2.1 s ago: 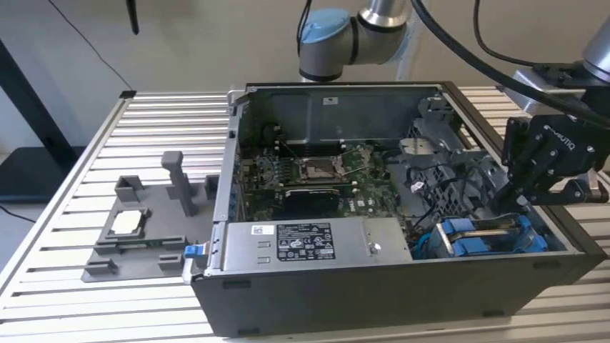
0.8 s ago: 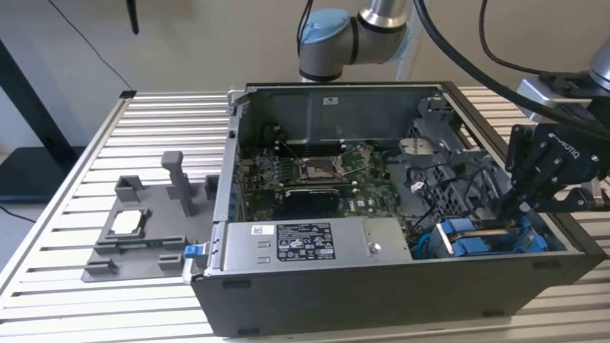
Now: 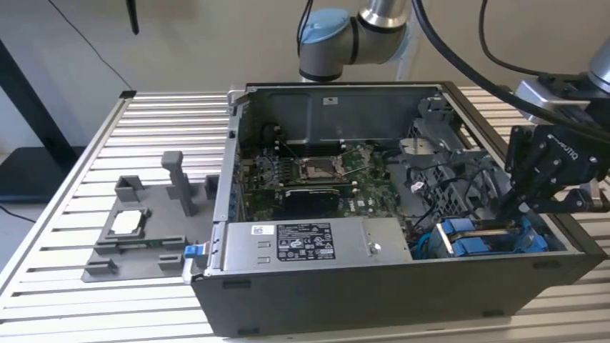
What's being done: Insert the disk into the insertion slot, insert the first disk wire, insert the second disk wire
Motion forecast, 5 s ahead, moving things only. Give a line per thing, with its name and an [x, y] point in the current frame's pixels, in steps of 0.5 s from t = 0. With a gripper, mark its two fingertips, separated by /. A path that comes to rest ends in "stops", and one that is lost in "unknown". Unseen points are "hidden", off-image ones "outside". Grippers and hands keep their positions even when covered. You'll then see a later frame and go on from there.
gripper: [505, 208]/[509, 215] [504, 209]/[508, 215] [503, 210]/[507, 216] [502, 211]/[506, 217] [500, 213]/[504, 219] [500, 214]/[503, 220] [499, 214]/[503, 221] [498, 212]/[505, 223] [503, 205]/[511, 216] [510, 196]/[518, 207] [516, 188]/[524, 199]

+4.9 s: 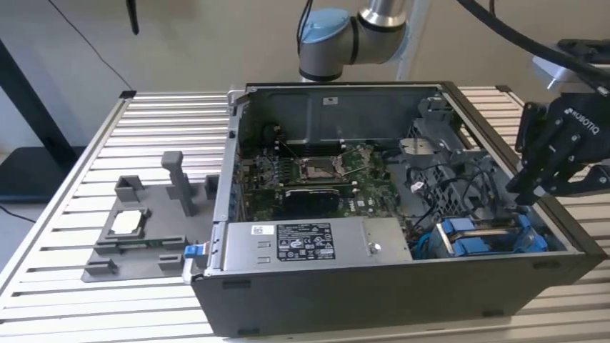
gripper: [515, 189]/[523, 200] [520, 183]/[528, 194] [520, 183]/[528, 194] [516, 180]/[524, 191] [511, 176]/[519, 187] [507, 172]/[515, 182] [504, 168]/[511, 178] [499, 165]/[506, 175] [492, 162]/[499, 171] [484, 160]/[490, 169] [476, 158]/[482, 167]

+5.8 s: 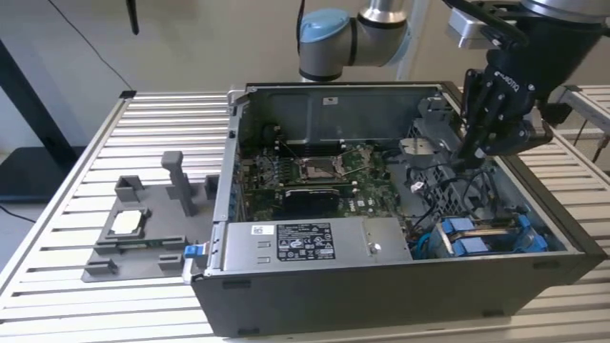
gripper: [464, 156]/[470, 166] [457, 157]/[463, 166] [450, 158]/[456, 167] [447, 160]/[453, 169] stops

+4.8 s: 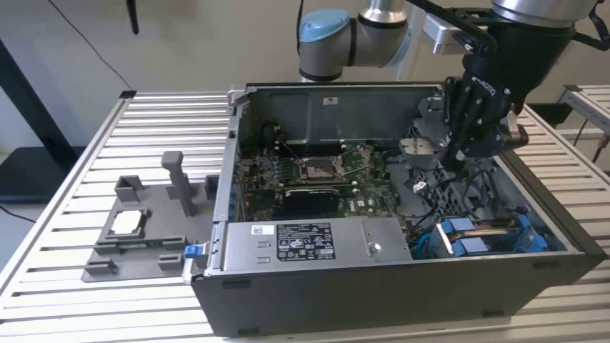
black disk cable with white tag: [424, 178] [424, 179] [425, 179] [425, 180] [425, 180] [427, 181] [429, 181] [431, 182] [433, 183] stops
gripper: [449, 165]/[451, 167] [447, 162]/[453, 171] [447, 162]/[454, 173] [449, 165]/[456, 176] [450, 169]/[457, 179] [451, 170]/[456, 178] [453, 173]/[455, 176] [456, 178]/[458, 181] [458, 183]/[460, 186] [459, 187]/[461, 190] [462, 191]/[464, 194]

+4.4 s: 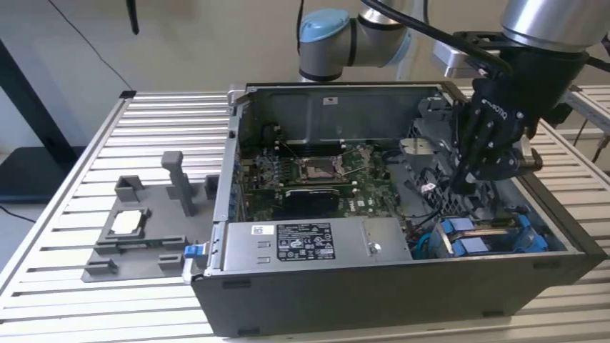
gripper: [458, 186]/[460, 190] [461, 190]/[463, 194] [465, 194]/[468, 197] [467, 195]/[470, 199] [467, 196]/[469, 199] [465, 197]/[468, 200] [463, 198]/[465, 201] [463, 199]/[465, 203] [464, 200]/[466, 204] stops

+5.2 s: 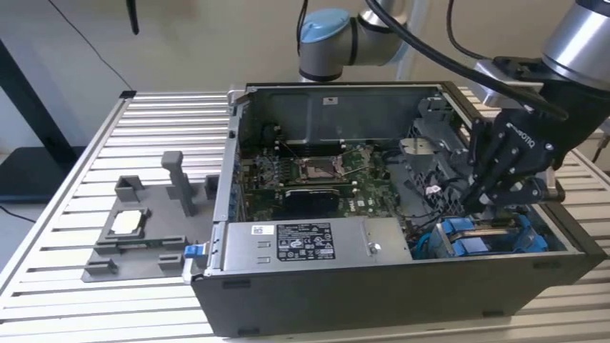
gripper: [469, 203]/[471, 207] [473, 207]/[475, 210] [477, 208]/[480, 211] stops

